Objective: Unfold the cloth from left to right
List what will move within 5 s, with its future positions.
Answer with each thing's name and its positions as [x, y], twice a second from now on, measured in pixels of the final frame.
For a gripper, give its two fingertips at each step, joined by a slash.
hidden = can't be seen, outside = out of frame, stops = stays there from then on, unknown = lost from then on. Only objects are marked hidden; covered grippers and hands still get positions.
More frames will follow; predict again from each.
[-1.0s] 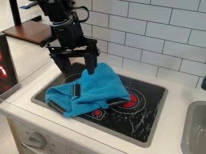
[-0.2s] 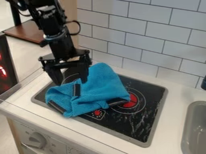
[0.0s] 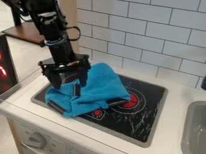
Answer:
blue cloth with black strips: [90, 90] [90, 90] [90, 91] [91, 91] [91, 91] [91, 91] [91, 89] [99, 87] [113, 89] [120, 91] [120, 92]
black robot gripper: [58, 88]/[83, 86] [55, 97]/[79, 97] [60, 101]/[83, 99] [62, 101]/[85, 100] [69, 101]/[81, 100] [72, 98]/[79, 98] [77, 91]/[82, 91] [95, 77]/[100, 76] [121, 81]/[127, 80] [134, 87]/[142, 87] [133, 90]/[151, 91]

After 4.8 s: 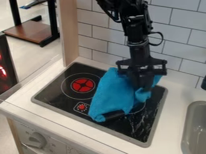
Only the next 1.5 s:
black robot gripper: [137, 91]/[147, 91] [129, 89]/[155, 89] [130, 80]/[156, 81] [130, 73]/[157, 74]

